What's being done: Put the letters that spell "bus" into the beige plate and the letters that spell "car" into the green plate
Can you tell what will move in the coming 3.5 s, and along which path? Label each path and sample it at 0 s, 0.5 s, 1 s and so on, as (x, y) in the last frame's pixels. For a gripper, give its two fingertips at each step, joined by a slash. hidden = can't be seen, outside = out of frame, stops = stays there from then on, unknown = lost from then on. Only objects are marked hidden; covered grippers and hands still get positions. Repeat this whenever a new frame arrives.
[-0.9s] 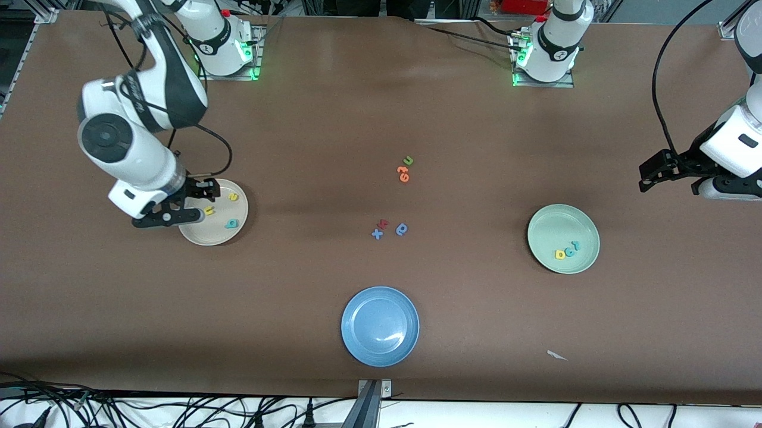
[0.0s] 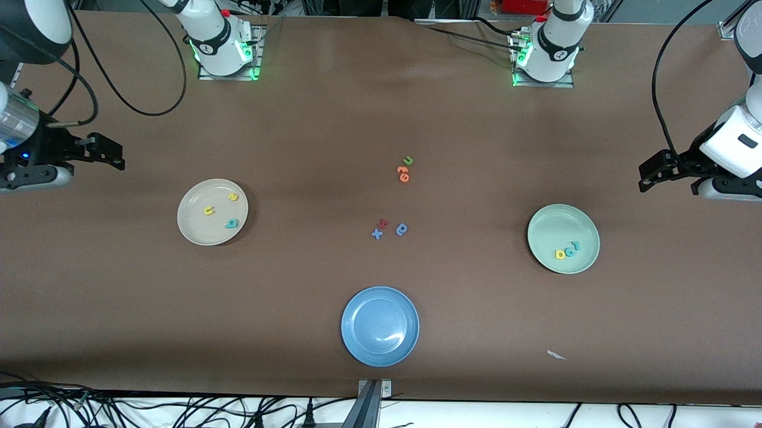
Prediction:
robot's right gripper: (75, 172)/(121, 166) (65, 171)/(111, 165) (55, 171)/(103, 165) (45, 159)/(94, 154) (37, 150)/(86, 145) stops

